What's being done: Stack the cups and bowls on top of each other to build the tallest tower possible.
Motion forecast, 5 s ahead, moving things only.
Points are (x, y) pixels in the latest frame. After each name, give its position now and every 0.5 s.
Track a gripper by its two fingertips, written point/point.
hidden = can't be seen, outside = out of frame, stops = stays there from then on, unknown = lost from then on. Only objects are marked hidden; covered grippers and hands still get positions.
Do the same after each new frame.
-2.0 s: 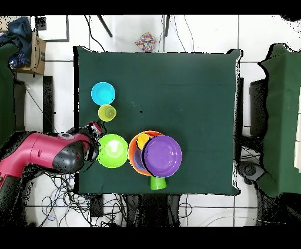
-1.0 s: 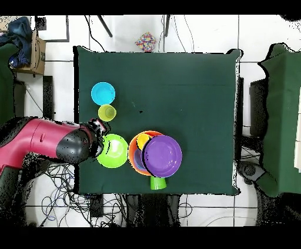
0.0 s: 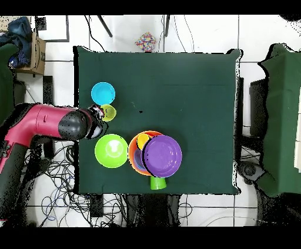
yellow-green cup: (107, 113) (107, 113) (107, 113) (107, 113) (107, 110) (107, 108) (103, 108) (97, 109) (96, 111) (107, 120) (119, 132)
light blue bowl: (103, 93) (103, 93) (103, 93) (103, 93) (101, 88) (99, 85) stops
gripper: (94, 117)/(101, 111) (96, 117)/(103, 110) (98, 116)/(104, 110) (99, 115)/(105, 110) (100, 115)/(104, 112) (102, 112)/(102, 112) (98, 113)/(98, 113) (94, 116)/(94, 116) (90, 117)/(90, 117) (104, 127)/(104, 127) (118, 140)/(118, 140)

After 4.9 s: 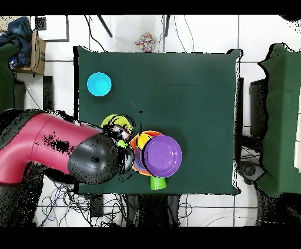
yellow-green cup: (117, 130) (127, 139) (134, 147) (141, 148) (145, 146) (149, 145) (152, 143) (153, 143) (153, 143) (152, 139) (153, 135)
gripper: (117, 140)/(117, 140) (126, 150)/(126, 150) (132, 158)/(132, 158) (141, 157)/(141, 157) (146, 154)/(146, 154) (149, 152)/(149, 152) (151, 150)/(151, 150) (153, 150)/(153, 150) (152, 150)/(152, 150) (152, 146)/(152, 146) (152, 141)/(152, 141)

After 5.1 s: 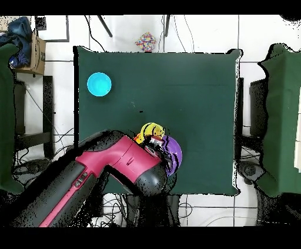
yellow-green cup: (153, 134) (163, 90) (189, 54) (177, 51) (136, 23) hidden hidden hidden hidden hidden hidden
gripper: (152, 141)/(152, 141) (150, 145)/(154, 136) (150, 145)/(153, 136) (149, 145)/(153, 136) (148, 145)/(151, 135) (143, 145)/(146, 135) (136, 143)/(138, 134) (127, 138)/(130, 129) (123, 135)/(126, 127) (123, 133)/(127, 124) (124, 131)/(128, 123)

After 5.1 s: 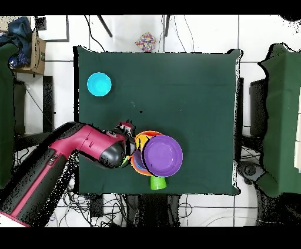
gripper: (125, 131)/(128, 123) (126, 132)/(130, 124) (128, 133)/(131, 125) (121, 131)/(124, 123) (117, 131)/(120, 123) (116, 135)/(120, 127) (115, 141)/(118, 132) (113, 140)/(117, 131) (112, 139)/(115, 131) (114, 139)/(117, 131) (117, 139)/(120, 131)

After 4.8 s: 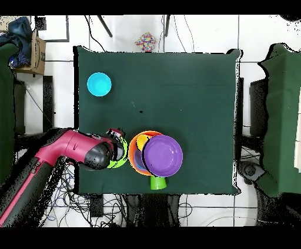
lime green bowl: (111, 151) (112, 151) (112, 151) (112, 151) (113, 149) (113, 146) (113, 146) (113, 146) (109, 148) (102, 144) (96, 144)
gripper: (115, 139)/(119, 131) (117, 139)/(121, 131) (119, 139)/(122, 131) (119, 139)/(122, 131) (118, 137)/(122, 129) (121, 136)/(124, 129) (122, 133)/(122, 133) (122, 133)/(122, 133) (115, 135)/(115, 135) (105, 133)/(105, 133) (99, 133)/(99, 133)

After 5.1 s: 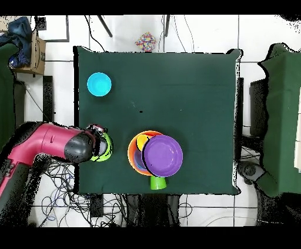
lime green bowl: (95, 145) (94, 150) (91, 153) (102, 155) (114, 154) (121, 152) (128, 146) hidden hidden hidden hidden
gripper: (98, 134)/(98, 134) (96, 138)/(96, 138) (96, 139)/(96, 139) (108, 141)/(108, 141) (121, 140)/(121, 140) (127, 138)/(127, 138) (133, 134)/(133, 134) (139, 129)/(139, 129) (143, 129)/(143, 129) (146, 128)/(146, 128) (149, 126)/(149, 126)

